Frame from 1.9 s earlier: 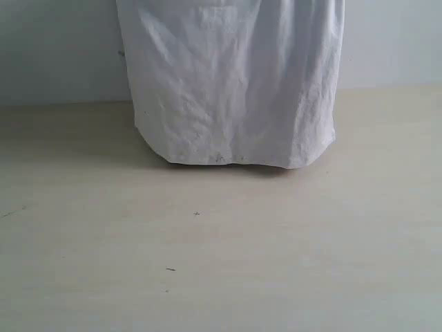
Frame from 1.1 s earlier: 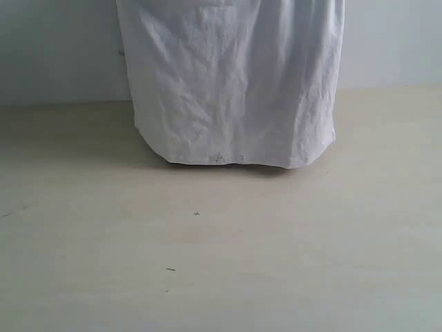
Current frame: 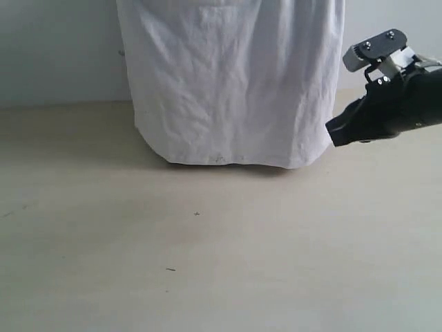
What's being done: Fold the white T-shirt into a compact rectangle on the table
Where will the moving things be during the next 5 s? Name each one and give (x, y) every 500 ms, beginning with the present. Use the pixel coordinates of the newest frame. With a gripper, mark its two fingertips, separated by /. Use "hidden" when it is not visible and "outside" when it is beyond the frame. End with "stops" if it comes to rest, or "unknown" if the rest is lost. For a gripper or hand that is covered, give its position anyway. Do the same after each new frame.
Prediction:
white T-shirt with red lettering: (233, 77) (232, 77) (229, 72) (229, 54) (240, 31) (273, 15) hidden (306, 68) (318, 107) (330, 162) (340, 237)
dark brown wicker basket: hidden hidden hidden (233, 76) (240, 79) (264, 91) (267, 94) stops
robot's right gripper: (326, 127)/(334, 123) (310, 85)/(359, 76) (311, 78)/(313, 78) (307, 4)/(307, 4) outside outside outside outside outside (317, 48)/(317, 47) outside

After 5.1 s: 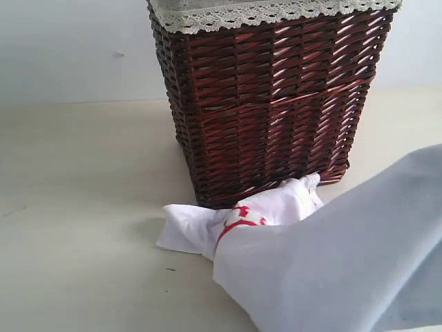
white T-shirt with red lettering: (342, 252) (335, 266) (335, 270) (335, 270) (335, 270) (335, 270) (335, 270) (334, 270) (290, 290) (302, 293) (304, 292)
dark brown wicker basket: (267, 94) (267, 94) (267, 94) (258, 86) (249, 79) (242, 73) stops
robot's right gripper: outside outside (440, 126)/outside (291, 121)/(291, 121) (257, 84)/(257, 84) (270, 129)/(271, 126) (178, 255)/(185, 225) (190, 236)/(191, 235) (102, 268)/(102, 267) (110, 240)/(113, 194) (305, 185)/(319, 165)

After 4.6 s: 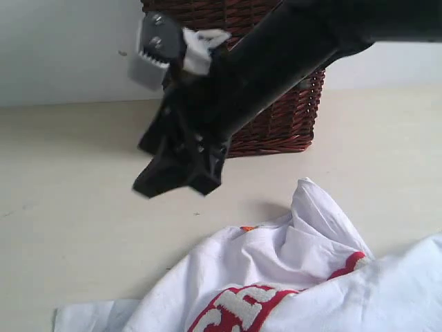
white T-shirt with red lettering: (304, 294) (304, 292) (304, 289) (308, 286) (311, 285) (310, 285) (301, 285) (265, 279) (262, 275) stops
robot's right gripper: (139, 191)/(147, 150) (309, 190)/(324, 171) (292, 182)/(293, 182) (373, 176)/(374, 175) (340, 162)/(359, 140) (288, 220)/(304, 203) (232, 235)/(232, 234) (122, 181)/(123, 180) (111, 177)/(132, 145) (383, 188)/(397, 165) outside

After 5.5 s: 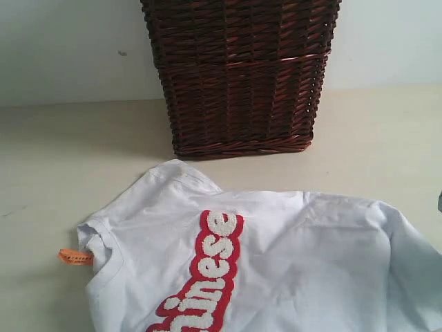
white T-shirt with red lettering: (262, 275) (286, 261) (299, 254) (297, 257) (297, 257) (295, 258) (294, 258) (292, 258) (289, 257) stops
robot's right gripper: outside outside outside (411, 297)/(403, 258) (419, 304)/(419, 303) (337, 187)/(337, 187) (369, 196)/(387, 164) (412, 290)/(412, 280) (337, 253)/(340, 245) (335, 230)/(346, 209) (417, 300)/(414, 264)

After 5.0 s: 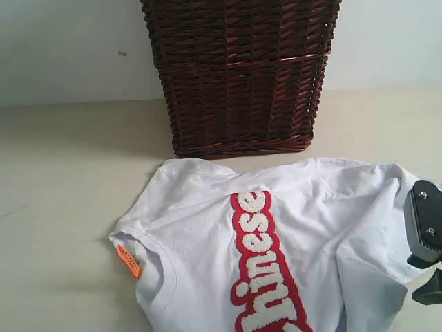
white T-shirt with red lettering: (289, 257) (289, 257) (303, 262) (321, 268) (338, 273) (338, 273) (338, 273) (319, 273) (307, 273) stops
robot's right gripper: (417, 300)/(414, 264) (398, 293)/(397, 275) (419, 283)/(418, 282) outside outside outside (434, 235)/(434, 235) (327, 231)/(327, 231) (322, 163)/(325, 162) outside outside

